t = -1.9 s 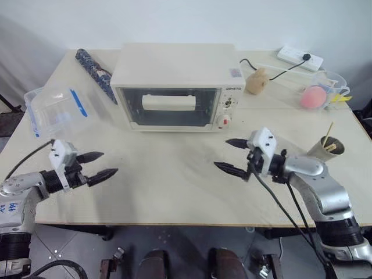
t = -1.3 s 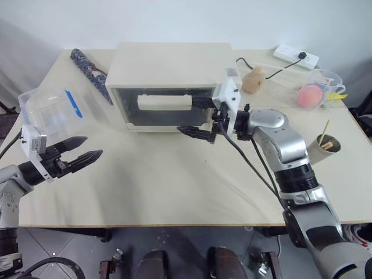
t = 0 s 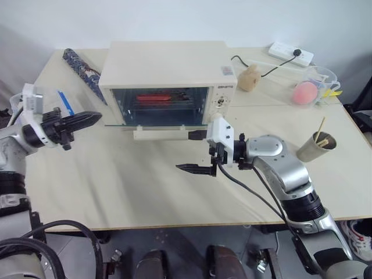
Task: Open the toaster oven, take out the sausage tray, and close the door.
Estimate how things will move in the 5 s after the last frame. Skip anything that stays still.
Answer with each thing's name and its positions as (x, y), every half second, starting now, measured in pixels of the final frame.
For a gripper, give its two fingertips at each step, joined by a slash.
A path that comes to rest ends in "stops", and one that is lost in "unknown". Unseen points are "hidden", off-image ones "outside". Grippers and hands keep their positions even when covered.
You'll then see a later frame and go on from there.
glass oven door with white handle: (160, 127) (163, 134) (165, 151) (167, 151) (165, 151) (162, 151) (162, 151) (162, 152) (161, 153) (159, 152) (159, 150)
clear plastic container with blue clips: (46, 114) (48, 113) (48, 113) (50, 112) (46, 113) (42, 115) (42, 115) (40, 116) (37, 116) stops
left gripper: (99, 113)/(102, 115) (123, 123)/(127, 125) (130, 152)/(132, 153) (135, 155)/(137, 156) (130, 134)/(135, 141) (117, 130)/(132, 140) (113, 127)/(128, 137) (120, 117)/(133, 127) (127, 105)/(138, 114) (127, 100)/(138, 109) (128, 100)/(138, 109)
right gripper: (181, 135)/(176, 166) (199, 155)/(194, 183) (232, 142)/(225, 170) (199, 115)/(187, 145) (180, 116)/(167, 129) (172, 102)/(164, 115) (168, 105)/(163, 113) (167, 106)/(164, 112) (166, 108)/(164, 112) (164, 109)/(163, 111) (165, 111)/(164, 113)

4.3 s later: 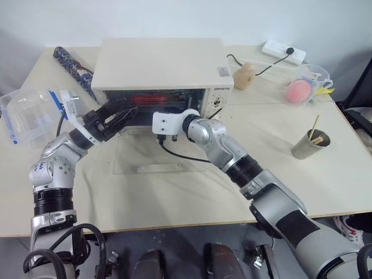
white toaster oven: (163, 83) (162, 83) (163, 82) (162, 82) (162, 81) (163, 81) (165, 81) (168, 81) (169, 81) (171, 81) (172, 82)
metal baking tray: (159, 98) (158, 98) (159, 102) (157, 101) (158, 104) (158, 111) (159, 122) (163, 125) (161, 133) (157, 143) (153, 151)
red sausage: (149, 99) (148, 100) (149, 104) (148, 103) (147, 106) (148, 115) (149, 127) (152, 132) (152, 144) (151, 158) (151, 169)
clear plastic container with blue clips: (35, 117) (35, 117) (37, 116) (36, 117) (37, 116) (38, 115) (41, 115) (44, 114) (46, 113) (48, 112) (50, 112)
left gripper: (127, 99)/(138, 108) (128, 101)/(138, 110) (127, 99)/(138, 108) (128, 99)/(139, 107) (128, 98)/(139, 106) (127, 97)/(139, 105) (118, 106)/(130, 114) (109, 128)/(113, 130) (115, 139)/(116, 140) (124, 146)/(124, 148) (130, 151)/(129, 153)
right gripper: (164, 108)/(163, 110) (164, 110)/(163, 112) (166, 114)/(166, 116) (165, 113)/(165, 114) (167, 114)/(167, 116) (170, 122)/(170, 124) (172, 132)/(173, 134) (178, 135)/(178, 137) (178, 141)/(178, 143) (176, 148)/(177, 150) (175, 154)/(175, 156)

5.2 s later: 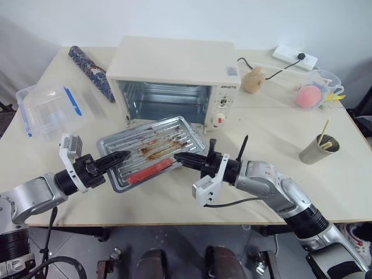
glass oven door with white handle: (165, 147) (165, 147) (165, 147) (165, 147) (167, 147) (167, 147) (166, 147) (168, 147) (165, 147) (162, 144) (162, 109)
metal baking tray: (151, 153) (153, 159) (156, 160) (130, 162) (100, 165) (84, 159) (68, 154) (60, 150) (74, 148) (77, 144) (63, 156)
red sausage: (151, 170) (153, 176) (157, 179) (139, 178) (116, 178) (100, 171) (84, 164) (77, 159) (88, 157) (91, 151) (78, 163)
left gripper: (131, 152)/(130, 153) (135, 159)/(134, 160) (139, 161)/(138, 162) (115, 166)/(115, 168) (86, 171)/(86, 173) (70, 168)/(71, 169) (55, 164)/(56, 166) (48, 161)/(48, 163) (60, 157)/(61, 159) (65, 153)/(65, 155) (49, 165)/(50, 167)
right gripper: (174, 155)/(175, 157) (175, 152)/(181, 169) (181, 148)/(183, 180) (207, 151)/(206, 180) (220, 152)/(217, 178) (214, 154)/(212, 170) (209, 155)/(208, 163) (198, 149)/(199, 150) (212, 158)/(212, 159) (196, 160)/(196, 162) (193, 131)/(194, 133)

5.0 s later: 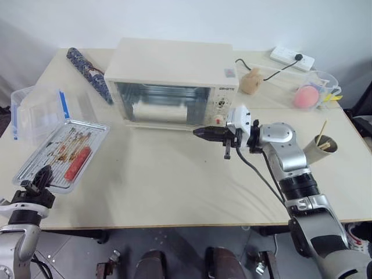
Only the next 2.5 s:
white toaster oven: (171, 84) (170, 83) (170, 83) (176, 83) (180, 83) (169, 83)
glass oven door with white handle: (162, 109) (161, 106) (161, 104) (167, 104) (171, 104) (160, 104)
metal baking tray: (63, 156) (94, 168) (126, 170) (160, 168) (180, 166) (174, 167)
red sausage: (78, 163) (107, 178) (135, 184) (168, 183) (192, 180) (190, 178)
clear plastic container with blue clips: (44, 114) (44, 114) (44, 114) (52, 112) (56, 111) (45, 115)
left gripper: (49, 165)/(50, 167) (78, 171)/(78, 173) (110, 168)/(108, 170) (143, 162)/(141, 163) (162, 154)/(158, 161) (146, 146)/(140, 156)
right gripper: (193, 131)/(194, 133) (197, 131)/(198, 133) (207, 139)/(207, 149) (226, 146)/(224, 167) (238, 149)/(235, 177) (239, 146)/(237, 173)

